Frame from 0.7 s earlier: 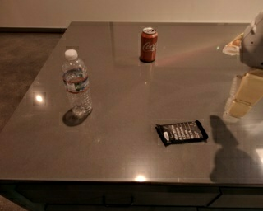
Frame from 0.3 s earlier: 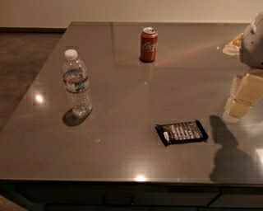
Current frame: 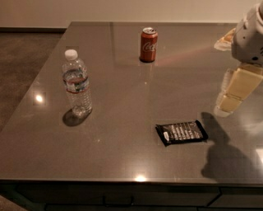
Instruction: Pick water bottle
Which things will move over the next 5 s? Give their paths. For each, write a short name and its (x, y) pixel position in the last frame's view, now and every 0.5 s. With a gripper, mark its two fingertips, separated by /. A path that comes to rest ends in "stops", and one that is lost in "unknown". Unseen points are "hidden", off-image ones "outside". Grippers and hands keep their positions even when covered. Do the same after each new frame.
clear plastic water bottle: (77, 84) (77, 84) (77, 84) (77, 84) (77, 84) (77, 84) (77, 84) (77, 84) (75, 83) (79, 73) (84, 54)
robot gripper: (221, 113)/(217, 46) (190, 108)/(192, 44) (159, 103)/(168, 43) (129, 103)/(142, 46) (104, 102)/(121, 47) (84, 102)/(105, 50) (72, 103)/(93, 53) (65, 101)/(83, 59) (66, 88)/(73, 69) (70, 77)/(77, 58) (75, 59)/(82, 39)

